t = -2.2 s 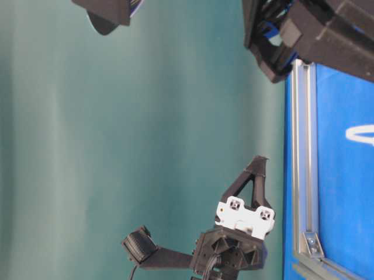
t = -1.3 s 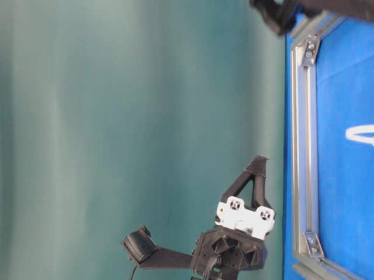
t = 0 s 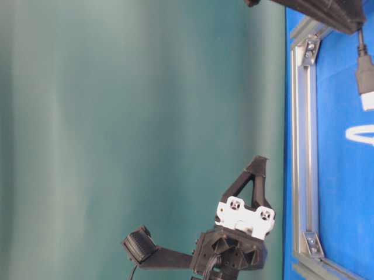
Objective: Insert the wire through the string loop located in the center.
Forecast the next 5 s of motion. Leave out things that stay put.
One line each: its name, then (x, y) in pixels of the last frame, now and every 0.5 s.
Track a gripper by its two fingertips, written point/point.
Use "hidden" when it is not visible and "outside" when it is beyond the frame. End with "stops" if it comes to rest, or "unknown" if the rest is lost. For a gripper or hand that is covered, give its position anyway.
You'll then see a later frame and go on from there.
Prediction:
black USB cable: (365, 76) (361, 77) (361, 77) (361, 77) (361, 77) (364, 87) (369, 124) (370, 158) stops
left gripper: (264, 157)/(259, 156) (264, 157)/(259, 156) (264, 157)/(259, 156) (264, 157)/(260, 156) (264, 157)/(260, 156) (264, 157)/(260, 156) (264, 157)/(260, 156) (266, 158)/(262, 157) (268, 158)/(264, 157) (283, 160)/(278, 158) (318, 168)/(309, 165)
right gripper: (360, 27)/(355, 29) (354, 31)/(350, 34) (354, 32)/(349, 34) (354, 32)/(349, 34) (354, 32)/(349, 34) (358, 45)/(353, 47) (366, 88)/(360, 90) (368, 126)/(362, 127) stops

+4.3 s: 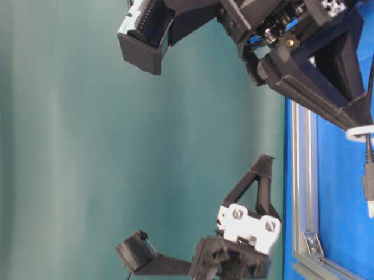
left gripper: (270, 156)/(265, 155) (304, 165)/(296, 162) (324, 169)/(315, 166) (337, 170)/(315, 164) (367, 179)/(350, 164) (373, 185)/(365, 170) (373, 186)/(368, 172) (373, 183)/(368, 171) (373, 181)/(368, 169) (373, 173)/(366, 170) (373, 176)/(370, 172)

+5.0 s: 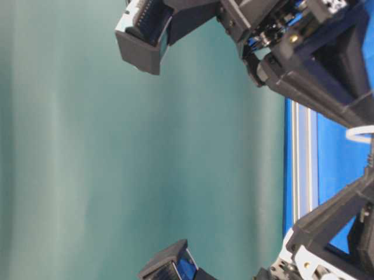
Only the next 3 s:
black USB cable: (372, 160) (371, 166) (364, 192) (363, 235) hidden hidden hidden
left gripper: (373, 176)/(370, 172) (373, 184)/(369, 180) (372, 215)/(364, 213) outside outside outside outside
right gripper: (373, 124)/(362, 128) (373, 117)/(348, 133) (373, 106)/(355, 125) (373, 96)/(357, 117) (373, 94)/(355, 115) (373, 94)/(352, 114) (373, 94)/(350, 114)

